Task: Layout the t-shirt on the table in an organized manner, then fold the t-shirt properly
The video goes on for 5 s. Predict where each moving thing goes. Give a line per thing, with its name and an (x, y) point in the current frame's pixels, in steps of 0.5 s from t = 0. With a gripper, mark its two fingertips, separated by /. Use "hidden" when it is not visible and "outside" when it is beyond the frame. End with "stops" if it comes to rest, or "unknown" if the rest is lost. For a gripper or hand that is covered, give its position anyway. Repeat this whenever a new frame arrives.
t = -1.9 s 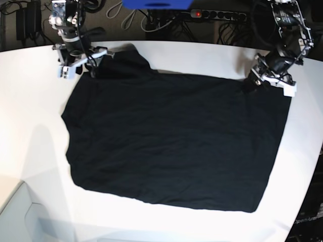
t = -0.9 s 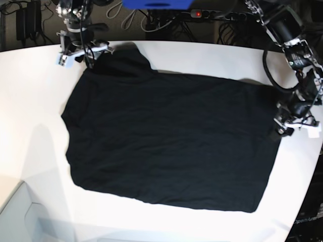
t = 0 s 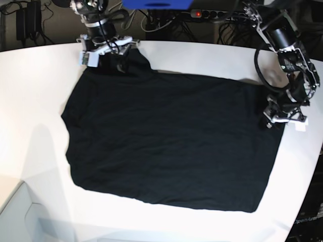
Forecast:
black t-shirt: (171, 135) (171, 134) (170, 133) (170, 132) (170, 131) (171, 127) (172, 125) (172, 125) (172, 125) (175, 124) (189, 116)
robot's left gripper: (268, 122)/(262, 130) (268, 121)/(261, 130) (275, 127)/(267, 135) (268, 131)/(260, 139) (270, 112)/(261, 119) (273, 102)/(263, 107) (281, 134)/(270, 140) (278, 122)/(267, 128) (277, 123)/(267, 129) (274, 115)/(264, 121) (274, 116)/(264, 122)
robot's right gripper: (126, 70)/(111, 68) (146, 47)/(130, 45) (140, 63)/(123, 63) (102, 115)/(86, 115) (104, 90)/(89, 89) (109, 71)/(93, 71) (85, 145)/(68, 143) (73, 170)/(54, 167) (81, 165)/(73, 164) (84, 176)/(83, 176) (162, 99)/(161, 101)

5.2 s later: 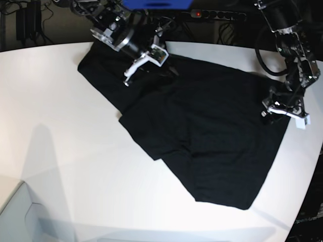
robot's left gripper: (274, 119)/(264, 125) (274, 118)/(264, 124) (270, 117)/(260, 123) (270, 117)/(260, 123) (270, 118)/(260, 124) (270, 118)/(260, 124) (269, 116)/(259, 123) (269, 119)/(259, 126) (269, 119)/(259, 126) (268, 117)/(258, 123) (268, 117)/(259, 123)
robot's right gripper: (175, 76)/(174, 78) (178, 85)/(161, 102) (154, 126)/(133, 134) (139, 130)/(119, 136) (136, 130)/(124, 134) (143, 129)/(142, 129) (124, 147)/(114, 148) (143, 139)/(129, 142) (143, 137)/(130, 139) (136, 147)/(135, 147) (138, 141)/(129, 143)

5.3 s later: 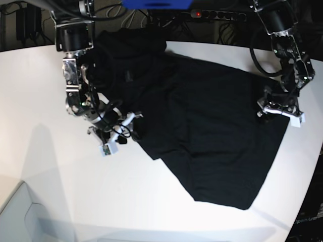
black t-shirt: (197, 111) (197, 111) (197, 111) (197, 111) (197, 111) (197, 111) (197, 111) (196, 112) (191, 115) (183, 122) (178, 123)
robot's left gripper: (268, 117)/(259, 123) (268, 115)/(258, 122) (268, 115)/(259, 122) (267, 115)/(257, 122) (262, 116)/(252, 123) (261, 113)/(252, 120) (261, 113)/(252, 120) (261, 112)/(252, 119) (261, 111)/(252, 118) (261, 108)/(252, 115) (262, 104)/(252, 111)
robot's right gripper: (140, 139)/(127, 143) (144, 139)/(132, 142) (141, 140)/(140, 140) (138, 137)/(136, 138) (105, 128)/(98, 129) (119, 116)/(103, 118) (130, 121)/(114, 122) (125, 118)/(124, 118) (114, 141)/(113, 141) (109, 196)/(108, 196) (113, 224)/(112, 224)

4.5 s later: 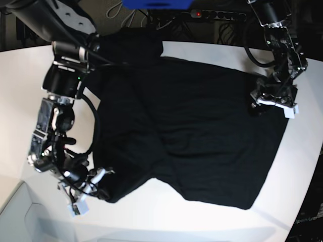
black t-shirt: (183, 122) (179, 123) (171, 124) (172, 124) (169, 124) (165, 125) stops
robot's left gripper: (261, 108)/(252, 115) (261, 104)/(252, 111) (262, 103)/(253, 109) (266, 102)/(257, 108) (265, 103)/(255, 109) (269, 102)/(258, 107) (293, 93)/(282, 98) (302, 88)/(291, 96) (287, 85)/(273, 90) (282, 85)/(277, 87) (277, 86)/(277, 86)
robot's right gripper: (106, 194)/(105, 194) (116, 220)/(115, 220) (108, 204)/(102, 202) (103, 172)/(87, 170) (112, 140)/(96, 140) (106, 162)/(90, 160) (100, 165)/(82, 166) (110, 99)/(90, 101) (111, 74)/(91, 76) (124, 53)/(104, 56) (101, 51)/(82, 50)

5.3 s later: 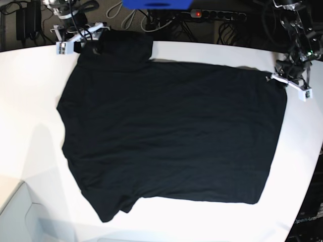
black t-shirt: (165, 126) (164, 126) (164, 126) (164, 129) (162, 142) (161, 150) (161, 153) stops
robot's left gripper: (277, 86)/(277, 86) (277, 85)/(277, 85) (278, 85)/(277, 85) (287, 92)/(286, 92) (283, 116)/(282, 116) (282, 137)/(281, 137) (277, 145)/(276, 146) (276, 148)/(275, 148) (279, 150)/(273, 155) (286, 146)/(277, 153) (279, 135)/(270, 142)
robot's right gripper: (101, 51)/(83, 50) (109, 54)/(102, 54) (101, 56)/(100, 56) (87, 79)/(86, 79) (86, 108)/(85, 108) (85, 121)/(84, 121) (84, 131)/(83, 131) (85, 141)/(84, 141) (86, 141)/(84, 141) (76, 138)/(59, 136) (73, 113)/(56, 111)

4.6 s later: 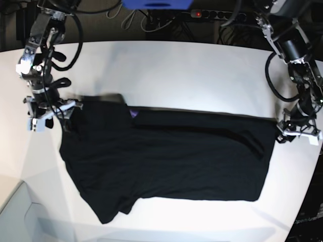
black t-shirt: (161, 154) (161, 154) (161, 154) (160, 154) (160, 154) (159, 156) (157, 158) (158, 154) (160, 131) (161, 113) (161, 110)
robot's left gripper: (287, 136)/(279, 145) (277, 135)/(268, 142) (270, 138)/(269, 139) (270, 136)/(269, 136) (272, 129)/(271, 129) (285, 152)/(284, 153) (281, 160)/(280, 160) (295, 160)/(294, 160) (288, 108)/(287, 108) (285, 83)/(284, 84) (283, 82)/(281, 83)
robot's right gripper: (71, 131)/(54, 129) (72, 111)/(56, 109) (64, 114)/(48, 110) (68, 114)/(53, 109) (67, 102)/(65, 102) (51, 122)/(49, 123) (48, 127)/(46, 127) (51, 123)/(49, 123) (56, 94)/(54, 95) (53, 66)/(51, 66) (57, 64)/(50, 65)

